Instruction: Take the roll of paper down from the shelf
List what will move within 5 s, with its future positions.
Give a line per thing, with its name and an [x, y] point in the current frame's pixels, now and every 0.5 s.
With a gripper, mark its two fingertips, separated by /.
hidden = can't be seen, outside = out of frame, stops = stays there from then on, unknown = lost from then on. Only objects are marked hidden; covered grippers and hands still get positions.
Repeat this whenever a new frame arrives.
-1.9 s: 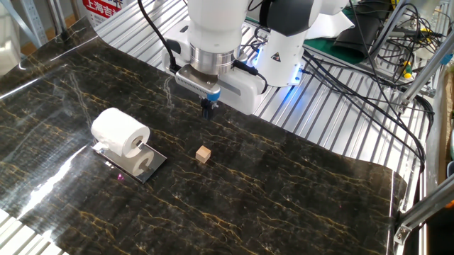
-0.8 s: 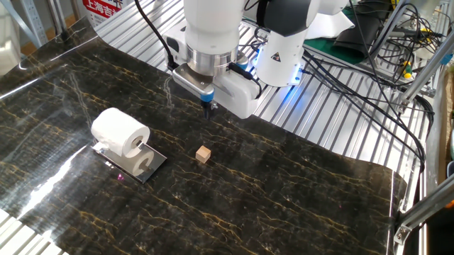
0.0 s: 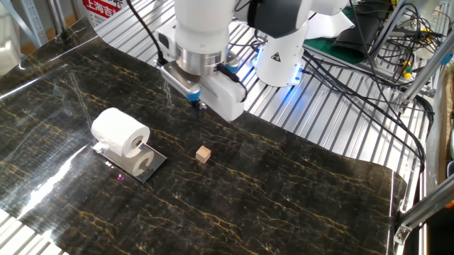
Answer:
gripper: [197, 116]/[197, 116] [191, 117]/[191, 117] [189, 117]/[189, 117] [189, 117]/[189, 117] [190, 118]/[190, 118] [190, 119]/[190, 119] [190, 118]/[190, 118] [183, 121]/[183, 121] [170, 126]/[170, 126] [160, 126]/[160, 126] [145, 125]/[145, 125]

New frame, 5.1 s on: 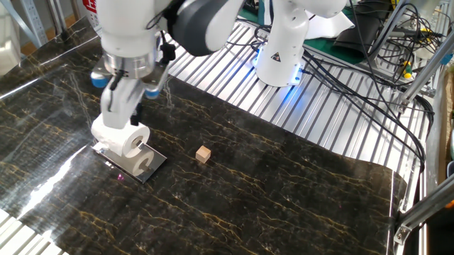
gripper: [137, 123]/[137, 123] [127, 123]/[127, 123] [120, 120]/[120, 120] [121, 118]/[121, 118] [122, 117]/[122, 117] [122, 116]/[122, 116] [122, 114]/[122, 114] [116, 113]/[116, 113] [118, 114]/[118, 114] [119, 117]/[119, 117] [120, 119]/[120, 119]

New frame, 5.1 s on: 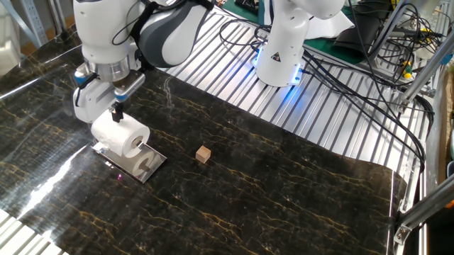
gripper: [119, 120]/[119, 120] [120, 121]/[120, 121] [120, 121]/[120, 121] [120, 121]/[120, 121] [120, 121]/[120, 121] [127, 113]/[111, 130] [130, 114]/[110, 135] [130, 116]/[110, 137] stops

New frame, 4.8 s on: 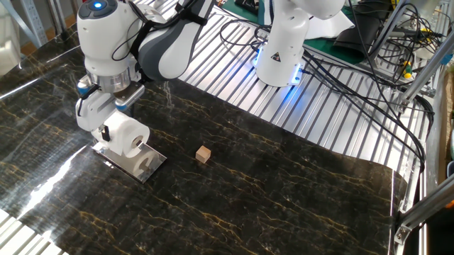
white toilet paper roll: [121, 132] [121, 132] [121, 132] [123, 131] [127, 131] [131, 133] [135, 136] [142, 141] [146, 142] [150, 142] [151, 142]
gripper: [130, 119]/[110, 139] [130, 119]/[110, 139] [130, 119]/[110, 139] [127, 122]/[114, 135] [132, 120]/[119, 133] [136, 120]/[122, 133] [140, 125]/[126, 138] [146, 128]/[132, 141] [153, 131]/[139, 144] [156, 130]/[143, 143] [156, 129]/[144, 144]

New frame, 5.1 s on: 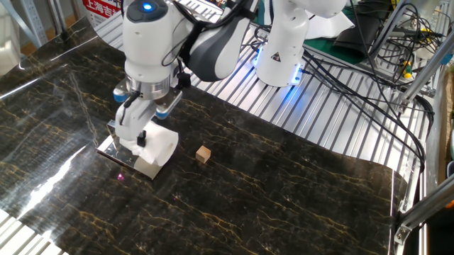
white toilet paper roll: [151, 142] [151, 142] [159, 145] [166, 148] [174, 151] [184, 154] [194, 155] [196, 153] stops
shiny metal paper holder: [135, 152] [135, 152] [140, 153] [146, 154] stops
gripper: [155, 129]/[144, 144] [154, 129]/[145, 144] [160, 129]/[152, 145] [170, 134]/[161, 149] [179, 139]/[171, 153] [189, 142]/[181, 157] [197, 142]/[190, 158] [198, 140]/[196, 157] [197, 140]/[199, 157] [196, 140]/[202, 157] [194, 141]/[204, 157]

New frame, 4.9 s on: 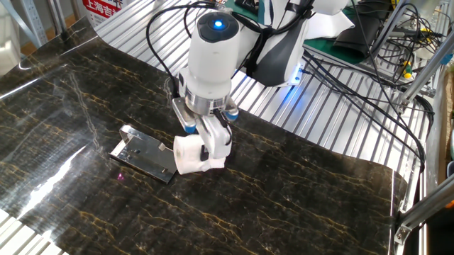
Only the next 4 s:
white toilet paper roll: [199, 153] [199, 154] [199, 155] [199, 155] [199, 156] [200, 158] [205, 169] [210, 180] [214, 188]
gripper: [195, 141]/[204, 157] [193, 142]/[206, 157] [193, 142]/[208, 156] [193, 142]/[208, 156] [193, 143]/[209, 156] [192, 143]/[209, 156] [192, 143]/[209, 156] [189, 140]/[213, 160] [190, 140]/[213, 160]

